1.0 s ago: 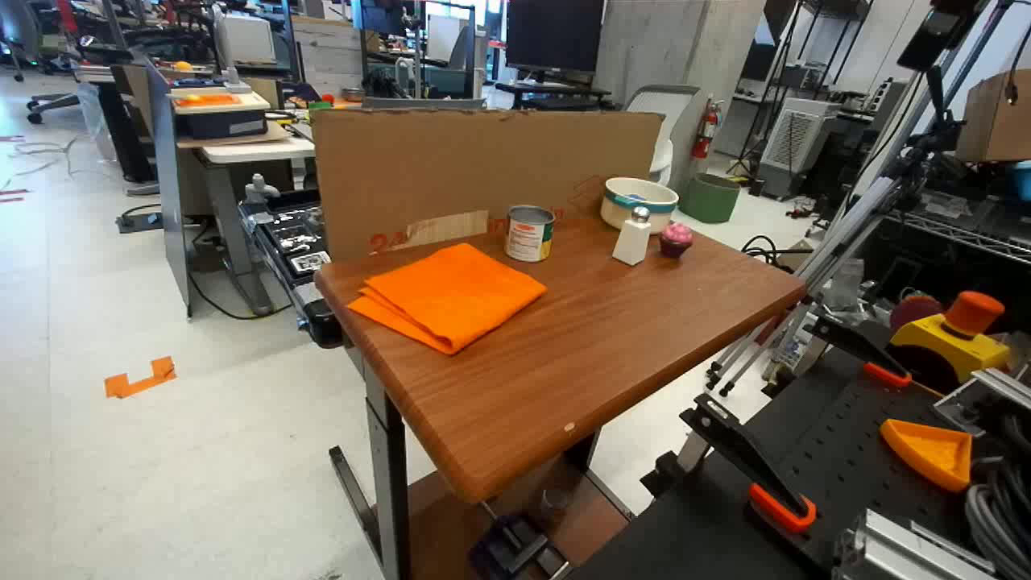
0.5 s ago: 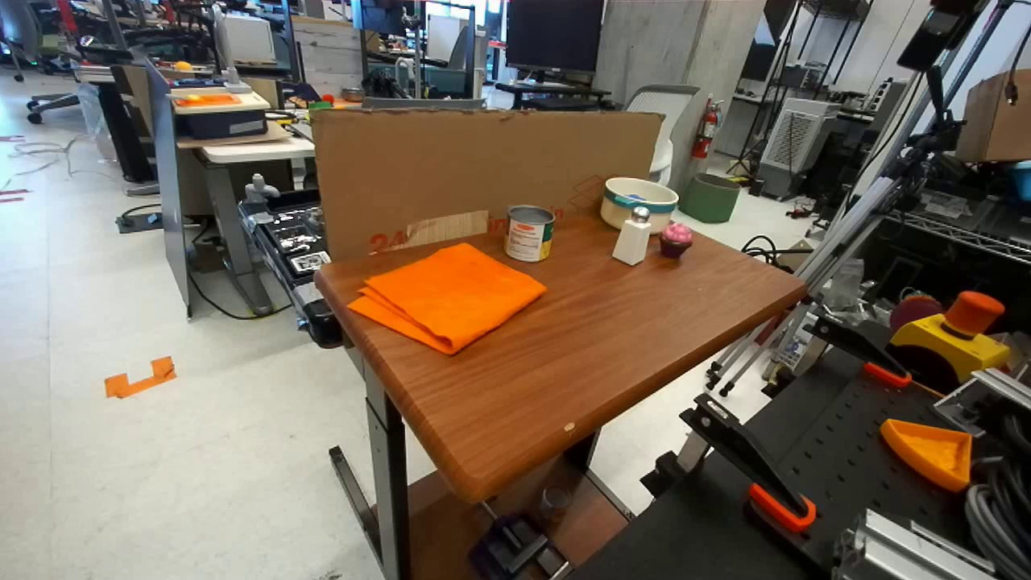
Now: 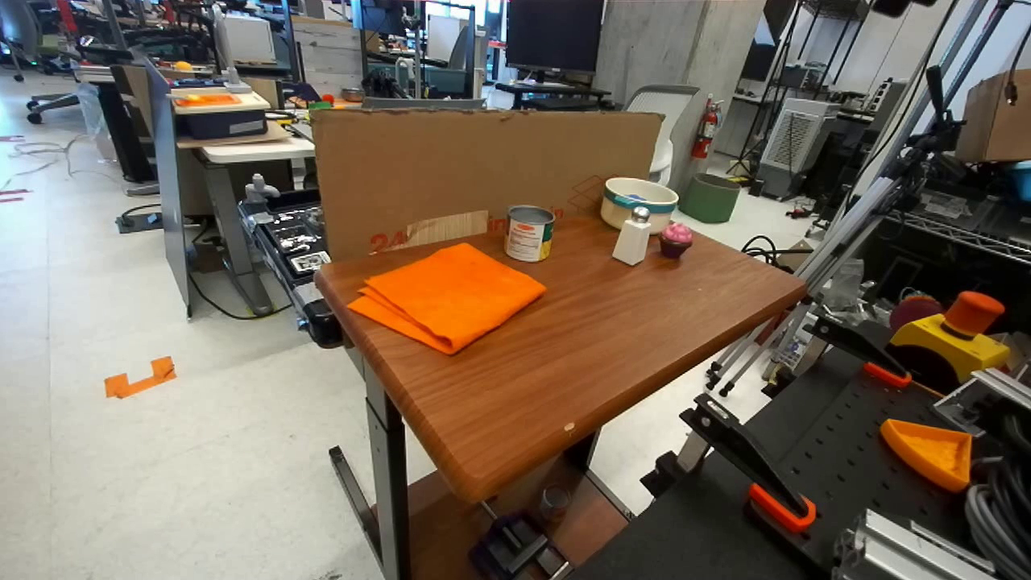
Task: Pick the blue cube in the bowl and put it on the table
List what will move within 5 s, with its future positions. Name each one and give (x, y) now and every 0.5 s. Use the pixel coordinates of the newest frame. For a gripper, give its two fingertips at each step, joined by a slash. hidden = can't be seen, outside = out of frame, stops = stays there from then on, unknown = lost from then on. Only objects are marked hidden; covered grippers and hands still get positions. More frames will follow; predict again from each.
gripper: (920, 2)/(889, 12) outside (737, 38)/(700, 33) (709, 99)/(673, 99) (686, 143)/(652, 145) (674, 158)/(639, 160) (662, 173)/(625, 176) (656, 185)/(620, 190) (655, 197)/(624, 203) (645, 203)/(630, 206) (648, 169)/(634, 175)

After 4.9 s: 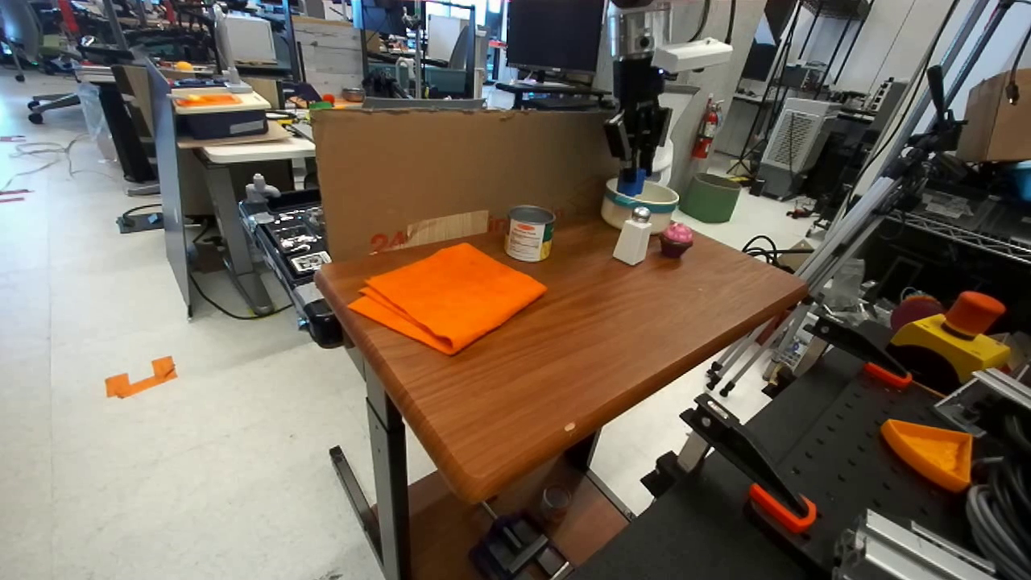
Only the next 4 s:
blue cube: (631, 182) (642, 152) (638, 170) (689, 265) (696, 300) (669, 295) (655, 287) (653, 296) (656, 301)
gripper: (644, 176)/(630, 181) (666, 131)/(655, 137) (649, 157)/(639, 166) (700, 255)/(694, 269) (711, 307)/(703, 324) (685, 291)/(673, 306) (676, 275)/(661, 287) (669, 276)/(643, 294) (690, 232)/(650, 254)

